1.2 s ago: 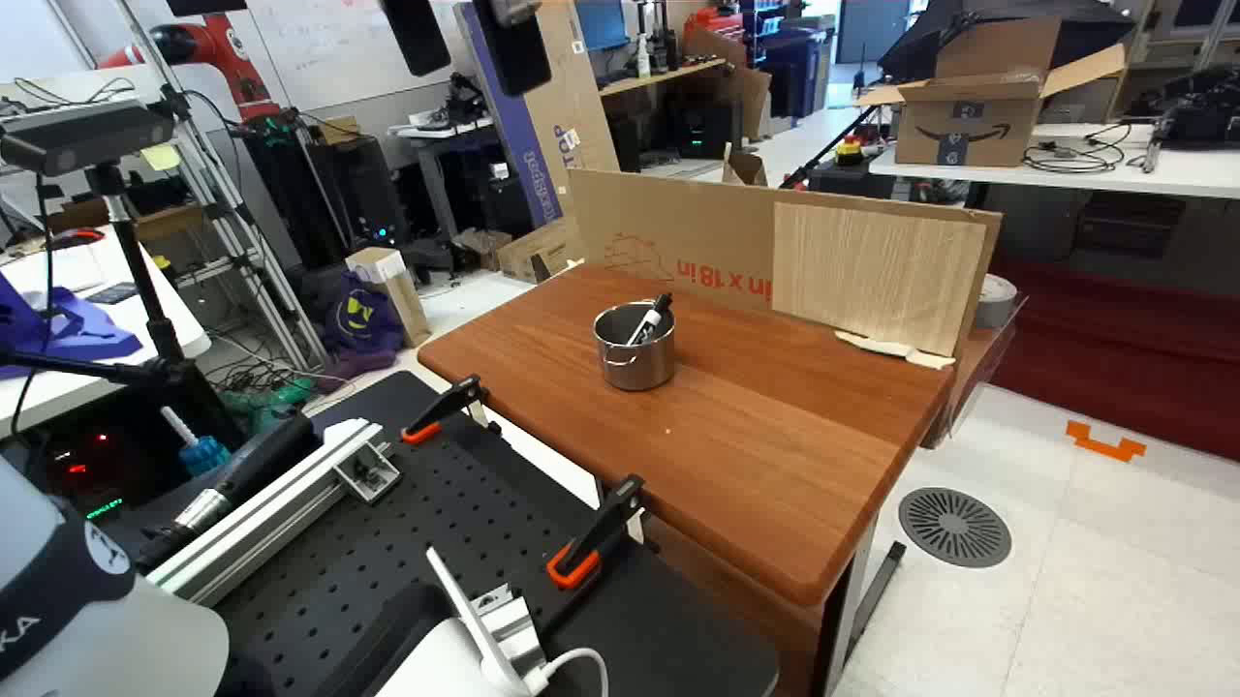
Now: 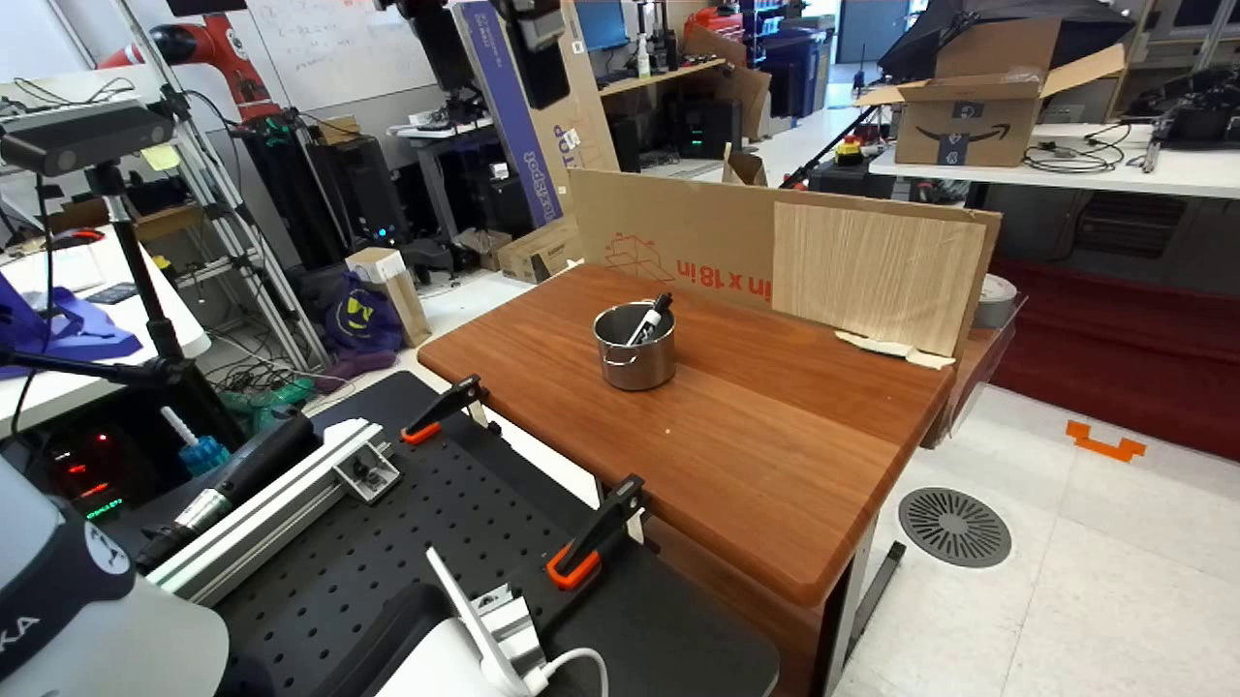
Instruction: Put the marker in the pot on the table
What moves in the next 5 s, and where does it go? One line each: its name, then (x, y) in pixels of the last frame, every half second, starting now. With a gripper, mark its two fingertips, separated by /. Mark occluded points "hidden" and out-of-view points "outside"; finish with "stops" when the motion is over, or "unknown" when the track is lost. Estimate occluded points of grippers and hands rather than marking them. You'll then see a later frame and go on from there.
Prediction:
black and white marker: (643, 329) (643, 329) (643, 329) (643, 329) (643, 329) (643, 329) (640, 325) (636, 318) (628, 276) (602, 234) (582, 264)
gripper: (550, 101)/(464, 88) (573, 133)/(499, 114) (615, 192)/(552, 166) (647, 246)/(593, 218) (663, 302)/(614, 272) (676, 321)/(632, 293) (662, 309)/(646, 301) (659, 299)/(648, 294) (658, 255)/(647, 250) (625, 199)/(613, 196) (571, 228)/(559, 226)

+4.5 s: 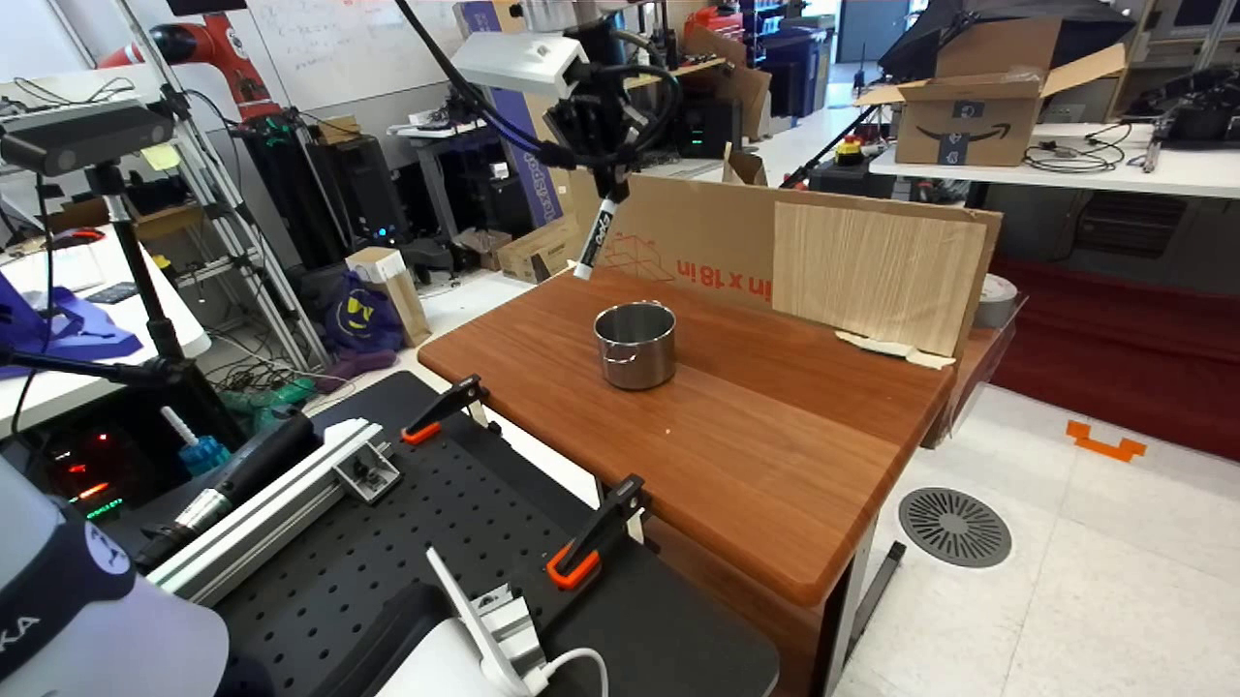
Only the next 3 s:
black and white marker: (599, 232) (581, 266) (564, 300) (571, 318) (575, 325) stops
gripper: (621, 199)/(609, 196) (570, 231)/(558, 229) (580, 272)/(568, 270) (588, 298)/(577, 297) (595, 313)/(583, 312) (606, 313)/(574, 310) (617, 307)/(565, 303)

